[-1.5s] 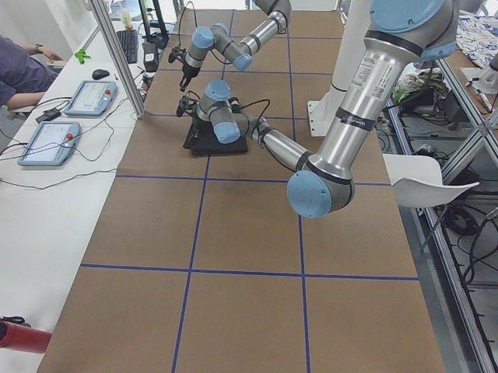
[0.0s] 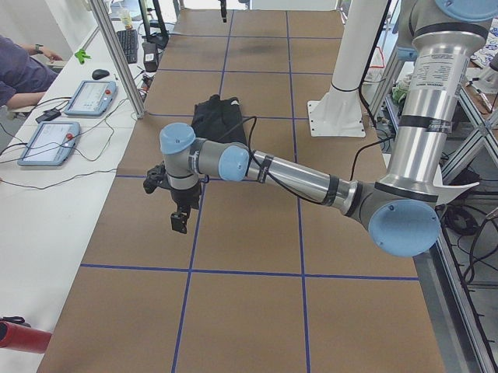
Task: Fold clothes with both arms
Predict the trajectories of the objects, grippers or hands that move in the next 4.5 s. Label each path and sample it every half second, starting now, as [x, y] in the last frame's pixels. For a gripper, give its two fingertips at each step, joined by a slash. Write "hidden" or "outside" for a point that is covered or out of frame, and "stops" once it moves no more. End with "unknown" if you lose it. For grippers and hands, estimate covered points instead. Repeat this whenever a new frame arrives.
robot's left gripper: [184, 231]/[195, 209] [205, 271]/[216, 245] [214, 278]/[224, 251] [214, 277]/[225, 250] [214, 277]/[225, 250] [214, 276]/[225, 249] [214, 276]/[225, 249] [214, 276]/[225, 249] [215, 278]/[226, 251] [218, 283]/[227, 255]
robot's right gripper: [225, 24]/[225, 16] [241, 13]/[243, 6] [245, 11]/[248, 5] [248, 11]/[251, 4] [247, 9]/[250, 2] [245, 7]/outside [245, 9]/[245, 2] stops

